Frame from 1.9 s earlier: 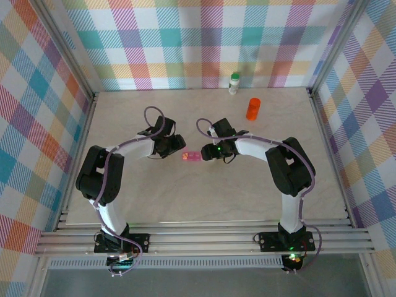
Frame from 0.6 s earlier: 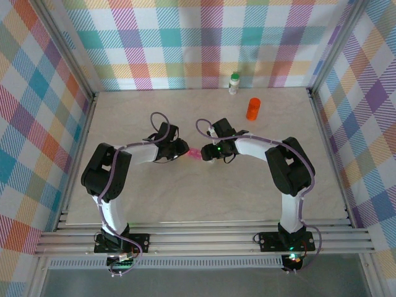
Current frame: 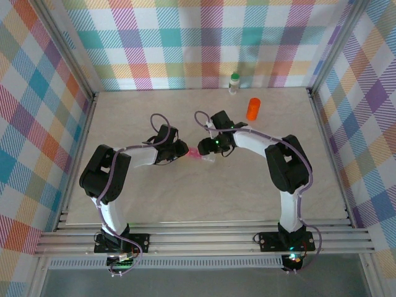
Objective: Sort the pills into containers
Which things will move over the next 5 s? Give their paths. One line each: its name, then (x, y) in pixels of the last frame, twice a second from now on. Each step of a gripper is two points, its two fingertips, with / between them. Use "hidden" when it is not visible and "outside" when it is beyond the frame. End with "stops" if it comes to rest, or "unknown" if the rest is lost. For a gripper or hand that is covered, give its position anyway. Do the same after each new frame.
robot's left gripper: (182, 153)/(185, 151) (183, 153)/(186, 152) (184, 153)/(186, 152) (185, 154)/(186, 153) (184, 155)/(186, 154) (184, 155)/(186, 154) (181, 162)/(185, 161) (172, 160)/(177, 158) (178, 145)/(188, 145) (191, 136)/(200, 145) (196, 141)/(200, 154)
robot's right gripper: (201, 151)/(213, 149) (194, 147)/(203, 144) (189, 151)/(197, 147) (190, 150)/(196, 147) (191, 149)/(197, 146) (192, 149)/(198, 146) (194, 149)/(200, 147) (197, 145)/(205, 143) (214, 149)/(223, 148) (212, 150)/(220, 151) (211, 150)/(218, 151)

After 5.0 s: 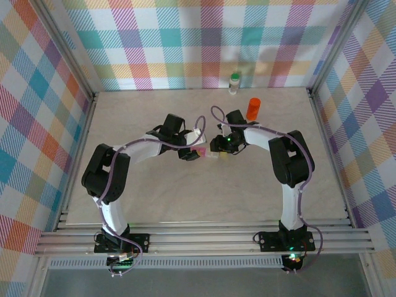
robot's left gripper: (196, 141)/(200, 154) (194, 147)/(196, 159) (196, 147)/(197, 158) (197, 149)/(198, 153) (197, 149)/(197, 157) (199, 144)/(199, 154) (199, 144)/(198, 154) (198, 145)/(197, 155) (198, 148)/(197, 155) (196, 150)/(195, 157) (195, 151)/(196, 156)

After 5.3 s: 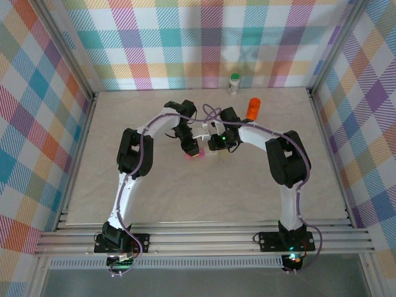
robot's left gripper: (195, 150)/(196, 155) (194, 146)/(196, 150) (188, 135)/(195, 148) (194, 136)/(200, 150) (194, 138)/(200, 154) (194, 143)/(200, 158) (194, 143)/(199, 159) (190, 136)/(197, 152) (190, 131)/(198, 146) (187, 120)/(198, 135) (145, 121)/(169, 125)
robot's right gripper: (211, 148)/(218, 147) (210, 148)/(217, 147) (211, 148)/(217, 146) (211, 148)/(218, 146) (211, 148)/(218, 146) (210, 148)/(217, 147) (210, 148)/(217, 147) (210, 149)/(217, 147) (210, 149)/(217, 147) (211, 148)/(218, 146) (211, 113)/(225, 111)

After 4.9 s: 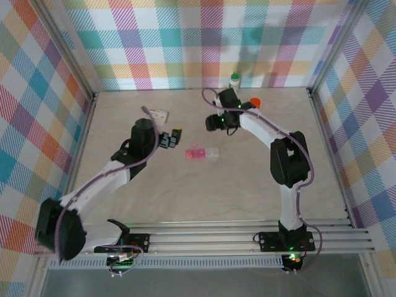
white bottle with green cap: (234, 84) (235, 84) (236, 84) (236, 84) (236, 84) (236, 85) (236, 85) (239, 85) (242, 86) (240, 97) (237, 134)
orange pill bottle: (253, 109) (262, 113) (270, 116) (278, 120) stops
robot's left gripper: (155, 121)/(177, 128) (140, 141)/(163, 141) (142, 144)/(164, 143) (143, 145)/(166, 144) (145, 146)/(167, 146) (143, 145)/(165, 144) (144, 146)/(166, 145) (145, 145)/(167, 145) (146, 146)/(168, 145) (142, 144)/(164, 143) (140, 143)/(162, 141)
robot's right gripper: (210, 126)/(223, 124) (223, 91)/(237, 89) (228, 82)/(241, 80) (237, 79)/(241, 78) (237, 75)/(240, 75) (227, 67)/(243, 65) (229, 79)/(244, 77) (236, 78)/(247, 78) (237, 79)/(245, 79) (243, 84)/(252, 83) (232, 133)/(241, 133)

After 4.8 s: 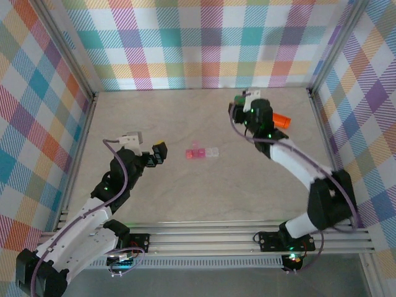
white bottle with green cap: (238, 108) (236, 174) (230, 177) (224, 178) (224, 179) (224, 179) (224, 179) (220, 178) (216, 176) stops
robot's left gripper: (140, 143)/(162, 142) (144, 146)/(165, 146) (148, 155)/(170, 156) (156, 161)/(177, 165) (172, 166)/(191, 175) (201, 171)/(217, 184) (198, 159)/(215, 165) (193, 159)/(211, 165) (194, 160)/(211, 173) (207, 162)/(220, 177) (209, 166)/(220, 179)
robot's right gripper: (234, 103)/(243, 102) (232, 165)/(241, 165) (224, 168)/(236, 170) (220, 167)/(234, 167) (223, 160)/(237, 158) (234, 170)/(247, 168) (231, 188)/(241, 184) (212, 192)/(219, 184) (222, 186)/(231, 179) (245, 177)/(258, 176) (237, 189)/(249, 186)

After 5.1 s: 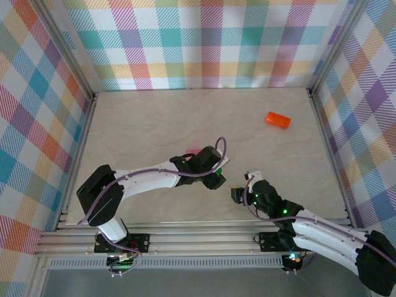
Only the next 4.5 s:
white bottle with green cap: (217, 176) (215, 175) (215, 175) (211, 169) (205, 170) (202, 163) (193, 141) (192, 135) (193, 135) (195, 136)
robot's left gripper: (209, 166)/(221, 179) (181, 159)/(196, 171) (180, 166)/(194, 178) (194, 162)/(203, 183) (206, 168)/(208, 182) (204, 164)/(207, 176) (188, 141)/(197, 149) (192, 133)/(201, 140) (194, 135)/(203, 142) (197, 137)/(205, 144)
robot's right gripper: (233, 188)/(245, 184) (209, 180)/(223, 170) (210, 175)/(216, 170) (207, 172)/(209, 162) (204, 175)/(203, 164) (204, 173)/(205, 156) (203, 130)/(215, 125) (192, 122)/(204, 122) (191, 119)/(198, 119) (194, 120)/(201, 120)

